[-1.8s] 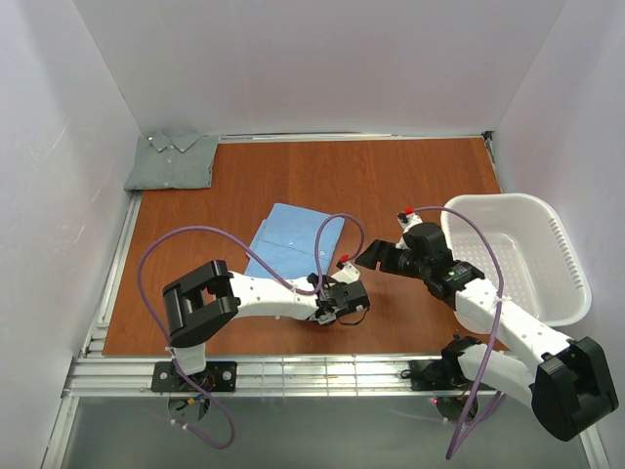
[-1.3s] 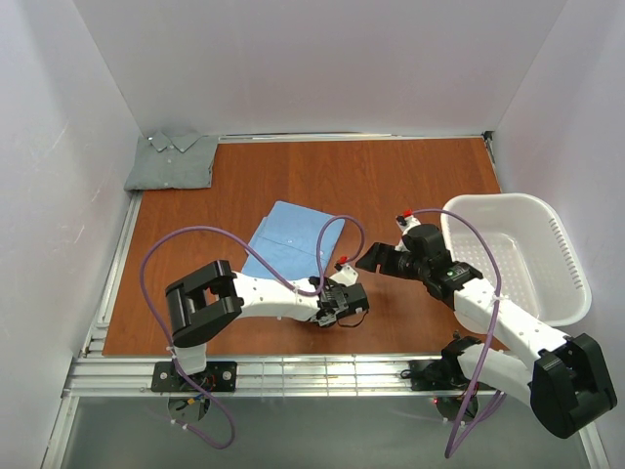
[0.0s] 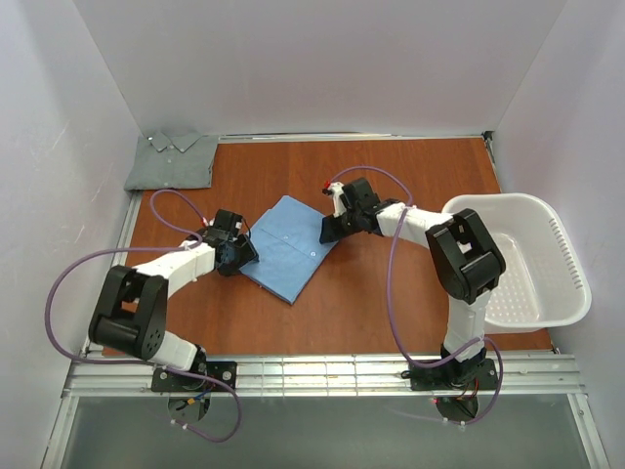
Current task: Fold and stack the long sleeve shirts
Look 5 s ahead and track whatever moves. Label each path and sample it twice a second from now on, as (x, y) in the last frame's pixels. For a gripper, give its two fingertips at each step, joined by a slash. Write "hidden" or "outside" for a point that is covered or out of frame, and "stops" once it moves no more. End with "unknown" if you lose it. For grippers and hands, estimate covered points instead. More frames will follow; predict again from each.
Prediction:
light blue folded shirt: (289, 249) (301, 248) (303, 249) (303, 248) (304, 246) (304, 245) (304, 247) (301, 244) (293, 238) (242, 209) (226, 202)
robot's left gripper: (246, 276)/(262, 265) (255, 247)/(274, 237) (224, 260)/(246, 241) (230, 279)/(251, 260) (233, 280)/(253, 261) (244, 273)/(259, 249) (264, 280)/(275, 255) (272, 273)/(279, 253) (273, 267)/(273, 267) (233, 200)/(233, 200) (177, 166)/(177, 166)
robot's right gripper: (321, 239)/(330, 236) (328, 270)/(341, 266) (280, 286)/(292, 260) (280, 296)/(282, 271) (279, 283)/(279, 283) (279, 274)/(279, 274) (278, 277)/(278, 277) (275, 278)/(275, 278) (272, 281)/(274, 278) (279, 274)/(292, 253) (310, 284)/(325, 264)

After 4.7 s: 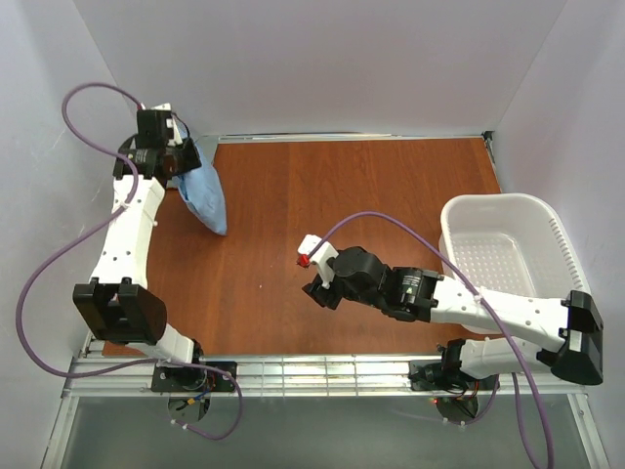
light blue folded shirt: (200, 187) (249, 215) (278, 243) (284, 250) stops
robot's left gripper: (193, 174)/(193, 174) (261, 211)/(261, 211) (318, 262)/(325, 266) (347, 223)/(369, 226) (251, 221)/(269, 215) (263, 200)/(268, 198) (265, 210)/(268, 209) (260, 216)/(264, 214) (257, 210)/(262, 208) (259, 218)/(263, 217) (261, 222)/(264, 221)
robot's right gripper: (301, 285)/(315, 265) (319, 283)/(336, 264) (347, 274)/(367, 258) (342, 279)/(372, 259) (335, 247)/(356, 246) (326, 224)/(337, 226) (325, 223)/(334, 225) (322, 223)/(330, 225) (322, 225)/(330, 226) stops

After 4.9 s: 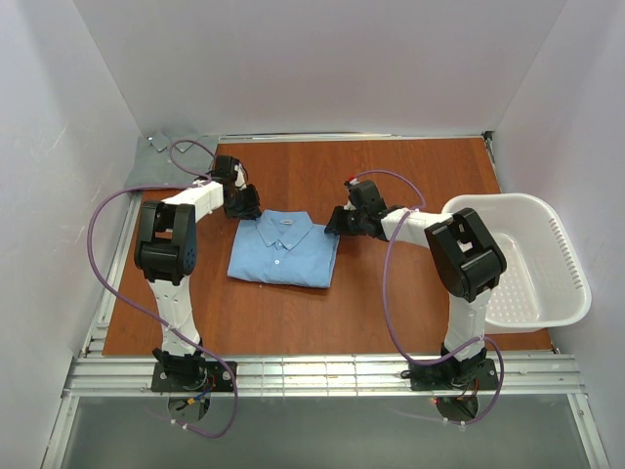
robot's left gripper: (261, 222)/(264, 221) (260, 221)/(263, 220) (260, 221)/(262, 220) (250, 209)/(263, 203) (255, 229)/(262, 226) (256, 239)/(265, 234) (255, 264)/(261, 259) (250, 258)/(260, 251) (260, 233)/(265, 229) (238, 216)/(255, 205) (210, 221)/(236, 208)
robot's right gripper: (325, 229)/(330, 230) (329, 228)/(329, 228) (334, 224)/(334, 224) (331, 217)/(344, 218) (313, 243)/(321, 244) (330, 260)/(337, 261) (315, 272)/(319, 273) (326, 262)/(329, 263) (321, 227)/(324, 228) (335, 223)/(342, 224) (280, 256)/(297, 247)

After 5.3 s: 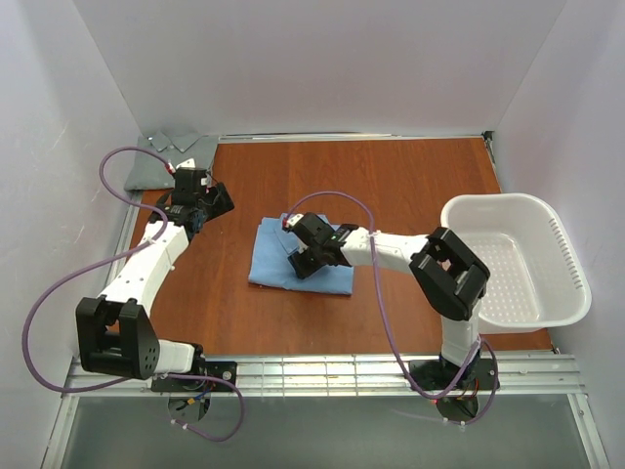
light blue folded shirt: (303, 255) (335, 277) (335, 277) (335, 277) (336, 277) (343, 284) (350, 290) (355, 295) stops
grey folded shirt: (173, 162) (173, 162) (173, 162) (187, 168) (211, 179) (229, 196) (248, 212) (265, 227) stops
robot's left gripper: (208, 223)/(235, 210) (207, 200)/(229, 190) (204, 189)/(217, 186) (212, 185)/(212, 185) (253, 216)/(255, 216) (295, 246)/(298, 245) (308, 256)/(310, 255) (294, 264)/(319, 257) (286, 317)/(309, 310) (295, 334)/(317, 326) (310, 342)/(319, 339)
robot's right gripper: (298, 274)/(315, 263) (330, 292)/(350, 276) (326, 282)/(348, 264) (327, 283)/(349, 266) (331, 276)/(354, 261) (344, 282)/(369, 270) (347, 284)/(372, 274) (363, 272)/(390, 267) (386, 263)/(412, 265) (382, 262)/(406, 261) (381, 256)/(405, 256)

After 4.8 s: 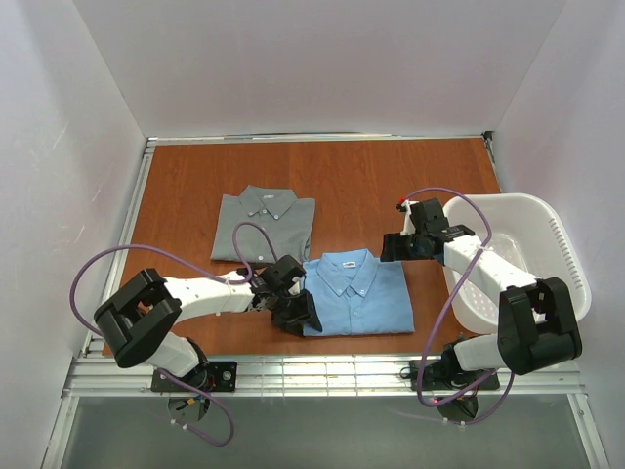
light blue folded shirt: (355, 295) (355, 295) (354, 296) (350, 291) (334, 264) (317, 237) (297, 215) (269, 217) (264, 220) stops
robot's left gripper: (308, 342)/(322, 338) (310, 341)/(313, 340) (310, 340)/(311, 340) (309, 339)/(310, 339) (316, 316)/(316, 316) (310, 272)/(310, 272) (250, 231)/(250, 231) (227, 239)/(227, 239) (224, 244)/(224, 244) (224, 249)/(224, 249) (224, 252)/(224, 252)
robot's right gripper: (381, 257)/(405, 256) (380, 262)/(404, 262) (383, 263)/(399, 263) (386, 267)/(391, 266) (394, 260)/(394, 260) (379, 211)/(379, 211) (338, 193)/(338, 193) (307, 189)/(307, 189) (301, 189)/(301, 189) (299, 194)/(299, 194) (296, 189)/(296, 189)

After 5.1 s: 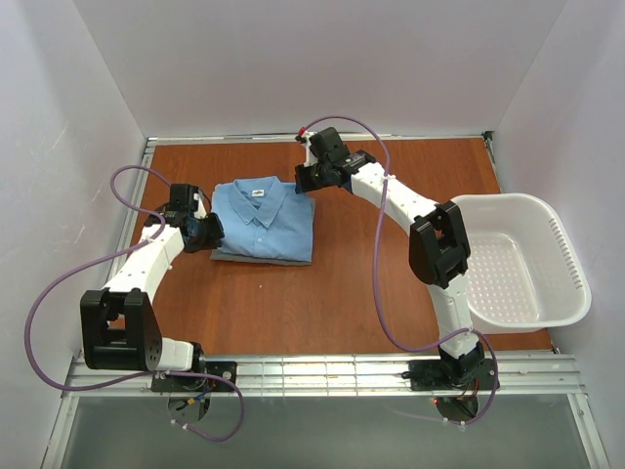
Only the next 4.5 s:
robot's left gripper: (223, 251)/(223, 251) (222, 251)/(222, 251) (221, 253)/(221, 253) (221, 251)/(221, 251) (221, 256)/(222, 255) (209, 259)/(229, 248) (228, 219)/(238, 212) (233, 251)/(239, 244) (228, 257)/(243, 233) (260, 282)/(270, 257)
robot's right gripper: (296, 188)/(296, 188) (296, 189)/(296, 189) (297, 192)/(297, 192) (299, 194)/(299, 194) (303, 198)/(303, 198) (297, 195)/(312, 193) (282, 172)/(297, 172) (300, 203)/(311, 206) (315, 195)/(335, 195) (345, 230)/(368, 224)

